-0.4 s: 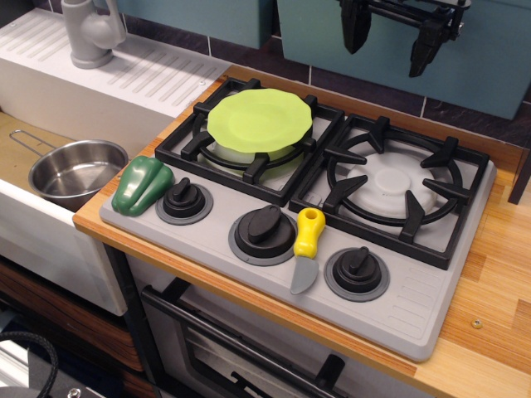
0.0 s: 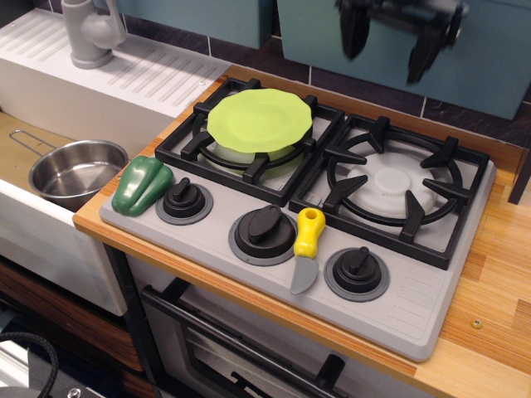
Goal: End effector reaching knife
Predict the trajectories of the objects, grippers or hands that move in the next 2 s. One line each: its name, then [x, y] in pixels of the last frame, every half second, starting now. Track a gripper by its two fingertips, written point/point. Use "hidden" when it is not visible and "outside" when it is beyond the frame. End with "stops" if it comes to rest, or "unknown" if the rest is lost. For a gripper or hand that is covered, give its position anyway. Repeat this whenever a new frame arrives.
black robot gripper: [350, 59]/[411, 83] [346, 106]/[408, 134] [340, 133]/[405, 168] [321, 169]/[384, 206] [309, 204]/[368, 239]

